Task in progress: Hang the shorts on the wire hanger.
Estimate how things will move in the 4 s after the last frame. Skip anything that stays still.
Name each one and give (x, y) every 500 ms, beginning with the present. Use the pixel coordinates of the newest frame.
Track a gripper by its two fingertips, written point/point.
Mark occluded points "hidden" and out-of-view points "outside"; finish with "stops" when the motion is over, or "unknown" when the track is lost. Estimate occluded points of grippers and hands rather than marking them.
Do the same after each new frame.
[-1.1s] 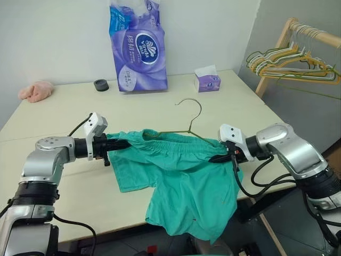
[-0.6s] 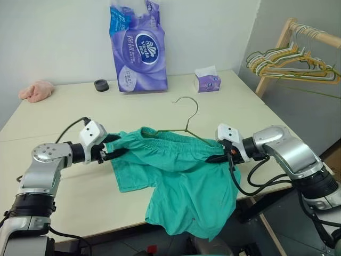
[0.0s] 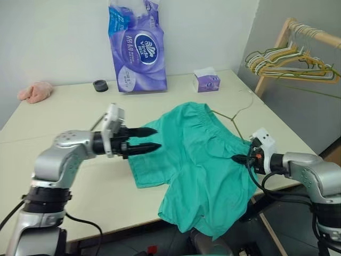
green shorts: (195, 167) (246, 145) (293, 120) (306, 109) (303, 108) (301, 107) (301, 109) (310, 129) (325, 155)
olive green wire hanger: (228, 123) hidden hidden hidden hidden (338, 56) (338, 57) hidden hidden
left gripper: (162, 145)/(158, 132) (211, 137)/(206, 114) (252, 128)/(246, 98) (257, 123)/(250, 93) (259, 125)/(252, 96) (260, 127)/(254, 97) (233, 120)/(223, 95) (165, 118)/(142, 109) (120, 132)/(88, 133)
right gripper: (231, 157)/(234, 156) (280, 144)/(282, 142) (324, 125)/(327, 123) (330, 105)/(333, 103) (321, 97)/(327, 93) (316, 86)/(325, 81) (297, 75)/(312, 70) (230, 97)/(248, 90) (188, 124)/(202, 113)

